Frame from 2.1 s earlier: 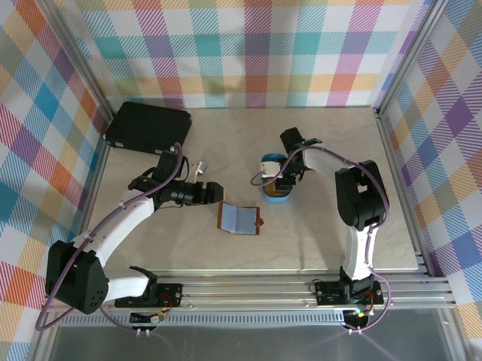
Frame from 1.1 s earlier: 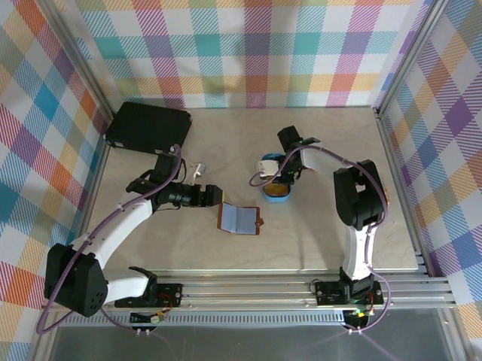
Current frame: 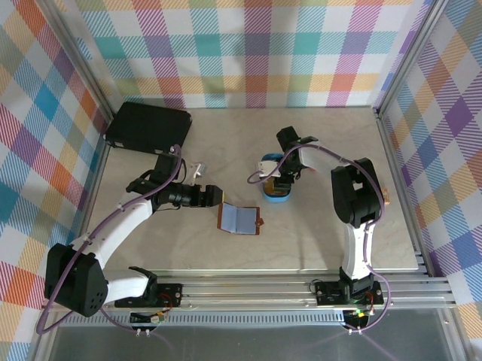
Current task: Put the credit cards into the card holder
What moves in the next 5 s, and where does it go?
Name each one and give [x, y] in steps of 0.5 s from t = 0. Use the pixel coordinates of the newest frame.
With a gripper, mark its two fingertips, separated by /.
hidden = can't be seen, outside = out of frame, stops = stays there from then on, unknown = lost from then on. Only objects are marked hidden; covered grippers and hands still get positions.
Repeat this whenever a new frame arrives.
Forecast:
gold credit card: [276, 189] [276, 188] [275, 187] [272, 168] [269, 150] [263, 147] [258, 147] [258, 147] [261, 148] [258, 170] [253, 201]
robot's left gripper: [205, 198]/[222, 198] [205, 198]/[222, 199] [204, 199]/[222, 200] [204, 199]/[221, 199] [214, 178]/[227, 176] [238, 158]/[245, 155] [248, 154]/[250, 152] [253, 151]/[253, 151] [255, 153]/[255, 153] [256, 155]/[256, 155] [223, 164]/[230, 157]
robot's right gripper: [276, 189]/[273, 177] [274, 181]/[274, 179] [275, 181]/[275, 180] [276, 178]/[276, 177] [279, 140]/[279, 139] [272, 144]/[272, 144] [265, 144]/[265, 144] [274, 140]/[277, 144] [273, 150]/[274, 152] [271, 150]/[271, 150] [272, 172]/[273, 172]

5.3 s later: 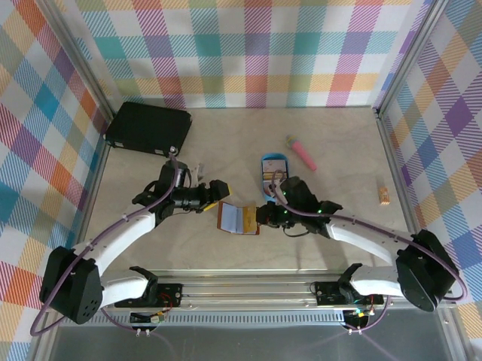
gold credit card: [250, 220] [249, 218] [248, 217] [247, 217] [245, 217] [243, 218] [240, 219] [239, 219] [238, 219] stops
robot's left gripper: [217, 200]/[230, 193] [216, 215]/[225, 211] [217, 217]/[222, 216] [220, 218]/[221, 217] [218, 218]/[219, 218] [218, 218]/[218, 218] [217, 219]/[217, 219] stops
robot's right gripper: [256, 217]/[256, 217] [253, 217]/[254, 217] [252, 216]/[252, 216] [252, 216]/[252, 217] [249, 218]/[249, 218] [246, 218]/[247, 218] [245, 218]/[245, 218] [245, 219]/[245, 219] [245, 219]/[245, 219] [243, 218]/[244, 219] [240, 218]/[240, 218]

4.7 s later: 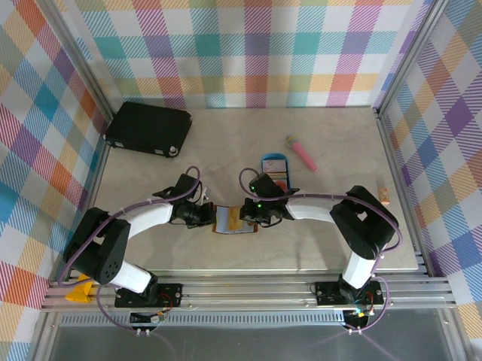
robot's right gripper: [242, 218]/[242, 218] [239, 218]/[240, 218] [240, 219]/[242, 220] [238, 218]/[244, 219] [237, 214]/[245, 214] [234, 219]/[242, 218] [233, 220]/[241, 219] [227, 219]/[235, 219] [234, 216]/[242, 215] [234, 220]/[242, 220] [232, 221]/[239, 220]

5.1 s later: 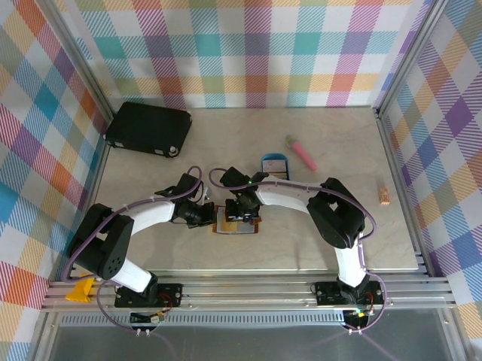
robot's left gripper: [215, 221]/[216, 221] [216, 221]/[216, 221] [216, 221]/[216, 221] [215, 221]/[216, 221] [216, 221]/[216, 221] [207, 216]/[217, 214] [210, 209]/[215, 207] [216, 211]/[216, 211] [216, 217]/[216, 217] stops

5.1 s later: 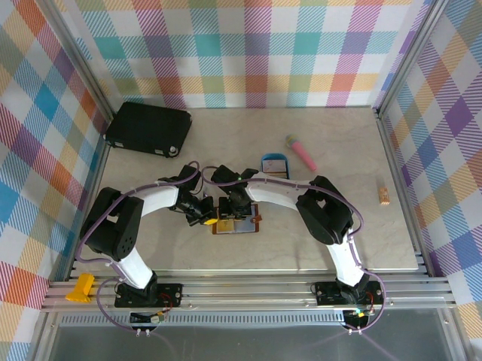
robot's right gripper: [226, 219]/[234, 219] [225, 219]/[235, 218] [232, 207]/[242, 206] [239, 214]/[249, 209] [238, 217]/[249, 213] [234, 218]/[245, 215] [229, 217]/[240, 216] [226, 217]/[235, 218] [225, 214]/[234, 215] [222, 211]/[231, 213] [222, 210]/[231, 211]

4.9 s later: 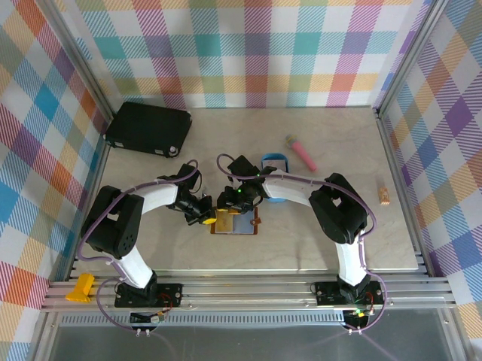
robot's right gripper: [221, 210]/[229, 211] [236, 211]/[249, 211] [226, 216]/[239, 215] [234, 221]/[247, 219] [242, 223]/[256, 221] [240, 220]/[254, 219] [240, 221]/[253, 219] [236, 221]/[249, 220] [232, 219]/[244, 220] [227, 219]/[239, 220] [223, 216]/[233, 218]

